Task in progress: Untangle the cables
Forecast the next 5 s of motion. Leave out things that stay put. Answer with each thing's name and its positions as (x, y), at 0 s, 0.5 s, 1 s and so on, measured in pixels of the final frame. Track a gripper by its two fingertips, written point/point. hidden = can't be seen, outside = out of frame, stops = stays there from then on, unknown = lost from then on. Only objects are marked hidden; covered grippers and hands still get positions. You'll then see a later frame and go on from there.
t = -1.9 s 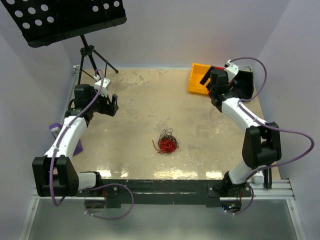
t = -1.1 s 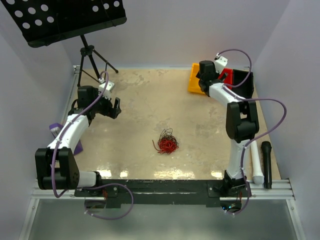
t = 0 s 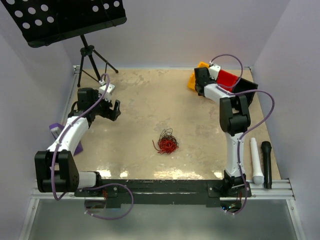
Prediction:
yellow, red and black joined bins: (223, 83) (200, 93) (182, 109) (172, 116) stops
red cable: (167, 145) (167, 145) (167, 145) (167, 145) (165, 146) (157, 152) (152, 160) stops
black cable: (167, 139) (167, 139) (167, 139) (167, 142) (165, 142) (157, 146) (152, 152) (152, 154) stops
robot's left gripper: (106, 105)/(120, 113) (103, 105)/(118, 113) (102, 108)/(117, 115) (101, 108)/(116, 116) (104, 111)/(118, 120) (121, 118)/(131, 131) (135, 129)/(140, 144) (139, 134)/(142, 149) (148, 135)/(149, 151) (145, 133)/(147, 149) (148, 135)/(150, 148)
robot's right gripper: (208, 87)/(211, 88) (188, 98)/(191, 99) (169, 117)/(173, 117) (159, 123)/(162, 123) (158, 125)/(171, 127) (166, 149)/(174, 149) (154, 156)/(161, 156) (161, 162)/(169, 163) (162, 175)/(170, 175) (164, 160)/(171, 162) (166, 159)/(172, 160)

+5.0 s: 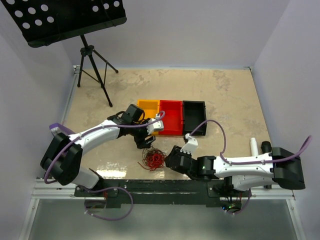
red cable: (154, 160) (153, 160) (150, 159) (146, 159) (146, 159) (145, 158) (144, 157) (144, 157) (143, 157) (144, 157) (147, 156)
black cable: (152, 155) (151, 154) (147, 153) (143, 153) (142, 153) stops
robot's left gripper: (148, 136)/(150, 147) (148, 139)/(148, 139) (142, 140)/(142, 140) (140, 141)/(140, 141) (137, 140)/(137, 140) (135, 140)/(135, 140) (134, 141)/(134, 141) (134, 141)/(134, 141) (134, 141)/(134, 141) (134, 141)/(134, 141) (132, 141)/(132, 141)
robot's right gripper: (165, 159)/(172, 160) (163, 162)/(168, 163) (159, 162)/(164, 162) (153, 159)/(159, 160) (155, 161)/(160, 161) (148, 171)/(157, 169) (146, 167)/(156, 165) (141, 175)/(148, 172) (141, 169)/(147, 167) (142, 168)/(145, 167) (152, 165)/(152, 165)

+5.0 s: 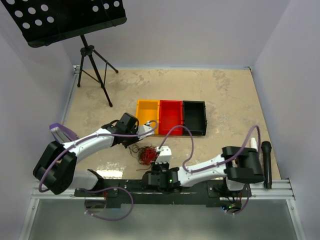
red cable: (147, 156) (166, 152) (174, 147) (177, 142) (177, 140) (184, 138) (209, 136) (206, 136) (206, 136) (206, 136) (184, 137)
black cable: (140, 151) (144, 147) (142, 140) (139, 137) (137, 140) (150, 143) (175, 148) (175, 148) (175, 148) (174, 148) (148, 147)
robot's left gripper: (131, 141)/(131, 141) (120, 132)/(120, 132) (106, 127)/(106, 127) (90, 117)/(90, 117) (89, 117)/(89, 117) (90, 108)/(90, 108) (130, 119)/(132, 125) (161, 144)/(162, 153) (171, 143)/(173, 151) (166, 149)/(166, 149) (140, 134)/(140, 134)
robot's right gripper: (153, 165)/(153, 165) (175, 157)/(175, 157) (188, 153)/(188, 153) (197, 144)/(197, 144) (225, 121)/(225, 121) (236, 112)/(236, 112) (233, 108)/(233, 108) (229, 109)/(229, 109) (230, 112)/(230, 112) (232, 113)/(232, 113) (238, 113)/(238, 113)

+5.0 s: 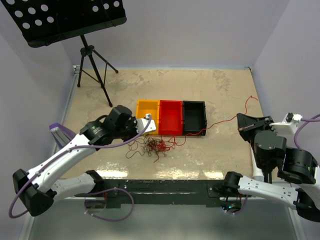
red cable: (182, 137) (187, 130) (199, 129) (200, 140) (194, 139) (180, 138) (167, 149) (158, 148) (149, 147) (143, 147) (144, 147)
black cable: (146, 146) (139, 139) (141, 136) (142, 146) (142, 143) (139, 142) (137, 141) (131, 140) (125, 138) (122, 137) (122, 137)
robot's left gripper: (137, 133)/(137, 133) (111, 125)/(111, 125) (109, 127)/(109, 127) (109, 136)/(109, 136) (110, 134)/(110, 134) (111, 132)/(111, 132) (103, 125)/(103, 125) (108, 128)/(108, 128) (109, 130)/(109, 130) stops
robot's right gripper: (238, 113)/(238, 113) (260, 108)/(260, 108) (311, 110)/(311, 110) outside (281, 109)/(281, 109) (218, 106)/(218, 106) (191, 134)/(193, 133) (174, 145)/(182, 140) (162, 103)/(186, 98) (154, 135)/(167, 127) (150, 153)/(162, 145)

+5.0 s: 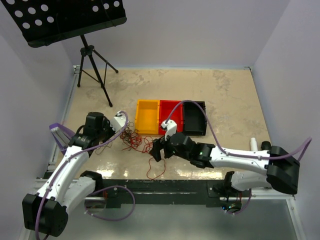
red cable: (143, 147) (145, 147) (149, 146) (150, 146) (150, 146) (150, 146) (150, 146) (151, 144) (161, 138) (184, 132) (190, 133)
black cable: (122, 137) (122, 137) (123, 138) (121, 138) (118, 138) (118, 138) (118, 138) (118, 138) (123, 138) (137, 136) (138, 142)
robot's left gripper: (109, 131)/(109, 131) (109, 132)/(109, 132) (102, 134)/(102, 134) (86, 128)/(86, 128) (91, 130)/(91, 130) (96, 130)/(96, 130) (96, 130)/(96, 130) (96, 130)/(96, 130) (90, 134)/(90, 134) (80, 136)/(80, 136) (83, 128)/(83, 128)
robot's right gripper: (150, 152)/(163, 144) (158, 147)/(158, 147) (177, 145)/(177, 145) (195, 143)/(195, 143) (176, 146)/(187, 149) (168, 146)/(180, 148) (169, 150)/(174, 151) (174, 148)/(174, 148) (204, 119)/(204, 119) (237, 108)/(237, 108) (235, 104)/(235, 104)

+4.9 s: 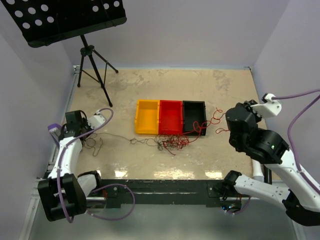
red cable: (190, 134) (188, 131) (185, 130) (185, 129) (188, 128) (190, 129) (187, 132) (182, 134) (177, 135) (173, 137) (172, 136)
black cable: (138, 142) (139, 144) (140, 144) (140, 144) (144, 144) (145, 145) (145, 146) (142, 147) (138, 148) (135, 149) (136, 149)
robot's left gripper: (80, 133)/(80, 133) (97, 116)/(106, 132) (144, 114)/(148, 130) (175, 114)/(178, 129) (187, 122)/(187, 135) (180, 123)/(181, 133) (175, 118)/(174, 132) (179, 121)/(174, 137) (178, 134)/(178, 135) (174, 137)/(174, 137) (161, 137)/(161, 138)
robot's right gripper: (239, 103)/(239, 103) (218, 99)/(218, 99) (204, 96)/(204, 96) (202, 93)/(202, 93) (202, 93)/(202, 93) (206, 95)/(206, 95) (196, 95)/(196, 95) (184, 95)/(184, 95) (182, 93)/(182, 93) (195, 89)/(195, 89) (211, 90)/(211, 90)

